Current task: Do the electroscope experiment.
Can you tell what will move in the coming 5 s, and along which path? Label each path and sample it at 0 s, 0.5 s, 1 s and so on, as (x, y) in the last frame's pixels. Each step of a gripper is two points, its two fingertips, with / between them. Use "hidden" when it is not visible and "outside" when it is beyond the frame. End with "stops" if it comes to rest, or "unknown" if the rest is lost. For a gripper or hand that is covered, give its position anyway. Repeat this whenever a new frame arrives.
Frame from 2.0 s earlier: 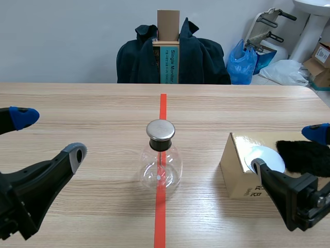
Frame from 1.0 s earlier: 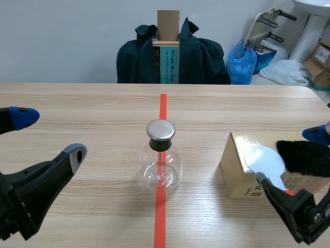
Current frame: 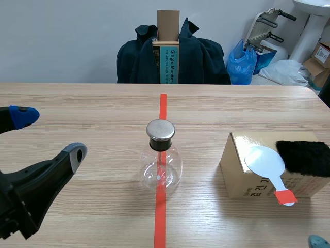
white plastic paddle with red-taped handle: (269, 171) (269, 171) (269, 171) (269, 171) (276, 155) (284, 137) (293, 118) hidden hidden hidden (290, 4)
robot's left gripper: (34, 117)/(78, 145) (34, 117)/(78, 145) (34, 117)/(78, 145) (34, 117)/(78, 145) (34, 117)/(78, 145) (34, 117)/(78, 145) (34, 117)/(78, 145) (62, 163)/(63, 164) (85, 156)/(85, 156) (122, 170)/(122, 170) (132, 172)/(132, 172)
robot's right gripper: (316, 237)/outside (284, 225)/(302, 185) (272, 214)/(288, 175) (282, 205)/(292, 180) (287, 196)/(290, 189) (288, 193)/(288, 192) (317, 138)/(318, 137) outside outside outside outside

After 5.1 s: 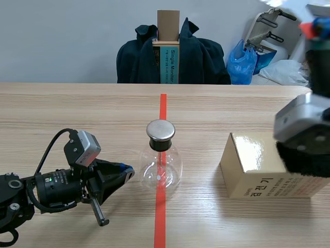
white plastic paddle with red-taped handle: (290, 4) (207, 87) (191, 115) (168, 126) (162, 133) (182, 123) (190, 120) (179, 125) (168, 130) stops
robot's right gripper: (319, 25)/(320, 24) (231, 108)/(231, 107) (212, 133)/(213, 132) (193, 143)/(193, 142) (187, 150)/(187, 149) (204, 138)/(204, 137) (227, 128)/(227, 128) (214, 133)/(214, 132) (192, 146)/(192, 145) stops

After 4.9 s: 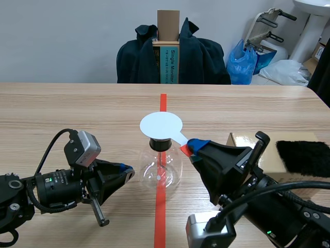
white plastic paddle with red-taped handle: (167, 131) (167, 131) (167, 131) (172, 128) (206, 113) (259, 95) hidden hidden hidden (318, 161) (319, 166)
robot's left gripper: (132, 171)/(132, 171) (132, 171)/(132, 171) (132, 171)/(132, 171) (132, 171)/(132, 171) (132, 171)/(132, 171) (132, 171)/(132, 171) (103, 169)/(103, 169) (30, 141)/(45, 188) (26, 145)/(42, 193) (27, 144)/(43, 190) (27, 144)/(43, 190)
robot's right gripper: (191, 147)/(191, 146) (191, 147)/(191, 146) (191, 147)/(191, 146) (191, 147)/(191, 146) (224, 129)/(225, 128) (271, 119)/(271, 119) outside outside outside outside outside

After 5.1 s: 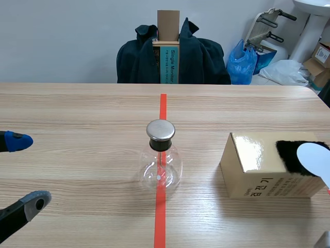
white plastic paddle with red-taped handle: (320, 167) (312, 168) (321, 169) (300, 169) (320, 164) (319, 163) (311, 162) (326, 127) hidden hidden (305, 1)
robot's left gripper: (27, 144)/(43, 190) (27, 144)/(43, 190) (27, 144)/(43, 190) (27, 144)/(43, 190) (27, 144)/(43, 190) (27, 144)/(43, 190) (27, 144)/(43, 190) (27, 144)/(44, 191) (43, 177)/(46, 185) (99, 164)/(99, 164) (123, 173)/(123, 173)
robot's right gripper: outside outside outside (322, 198)/(322, 197) outside outside outside outside outside outside outside

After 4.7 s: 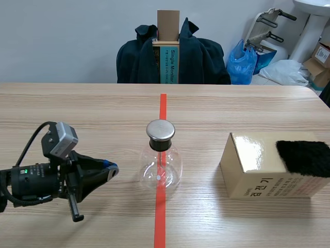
white plastic paddle with red-taped handle: hidden (305, 1) (213, 75) (204, 114) (204, 119) (180, 125) (169, 132) (189, 125) (212, 115) (197, 121) (169, 132)
robot's left gripper: (116, 169)/(116, 169) (126, 173)/(126, 173) stops
robot's right gripper: outside outside (233, 94)/(234, 93) (220, 134)/(220, 133) (221, 135)/(222, 134) (202, 141)/(202, 141) (191, 148)/(192, 148) (204, 140)/(204, 140) (232, 130)/(232, 129) (214, 136)/(214, 135) (192, 148)/(192, 148)

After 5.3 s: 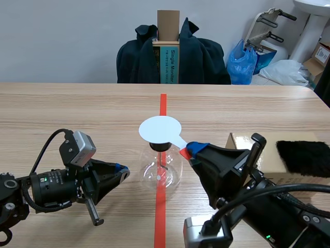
white plastic paddle with red-taped handle: (166, 135) (191, 123) (200, 119) (190, 123) (180, 126) (178, 127) (178, 127) (182, 126) (192, 122) (202, 118) (176, 129)
robot's right gripper: (190, 150)/(190, 149) (212, 137)/(213, 136) (234, 130)/(234, 129) (209, 138)/(210, 137) (200, 143)/(201, 142) (200, 143)/(201, 142) (200, 143)/(201, 142) (203, 141)/(203, 140) (231, 130)/(231, 130) (230, 131)/(230, 130) (197, 145)/(197, 144)

